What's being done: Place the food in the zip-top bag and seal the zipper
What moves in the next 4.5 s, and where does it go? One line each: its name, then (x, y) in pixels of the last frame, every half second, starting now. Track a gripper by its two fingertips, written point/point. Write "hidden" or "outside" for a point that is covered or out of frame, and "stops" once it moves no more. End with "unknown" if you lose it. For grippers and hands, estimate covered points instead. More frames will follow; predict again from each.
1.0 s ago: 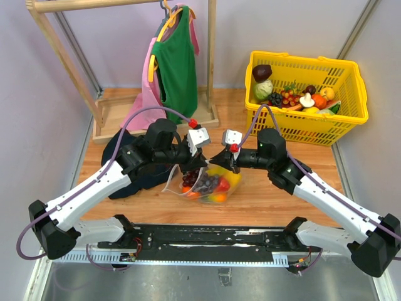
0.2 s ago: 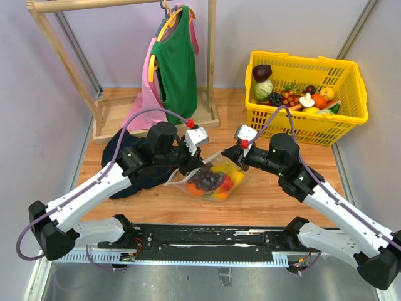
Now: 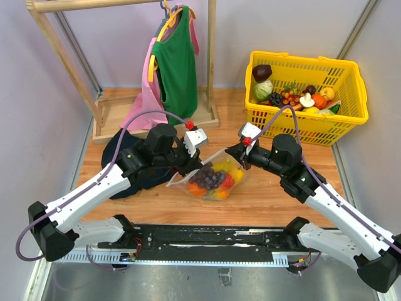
clear zip-top bag of fruit: (211, 176) (219, 171) (228, 165) (224, 163) (213, 161) (214, 166) (211, 169) (208, 169) (206, 169) (205, 168)
robot's left gripper: (202, 164)/(203, 165) (199, 166)/(200, 167) (197, 165)/(197, 166) (193, 159)/(193, 160) (185, 144)/(186, 145) (190, 162)/(191, 163) (185, 167)/(186, 168) (169, 169)/(177, 170) (121, 148)/(141, 149) (110, 154)/(131, 151)
robot's right gripper: (226, 148)/(227, 148) (240, 142)/(240, 142) (258, 137)/(258, 137) (263, 137)/(263, 136) (264, 124)/(264, 124) (265, 131)/(277, 127) (282, 137)/(307, 134) (300, 146)/(329, 148) (306, 150)/(335, 154) (305, 150)/(334, 154)

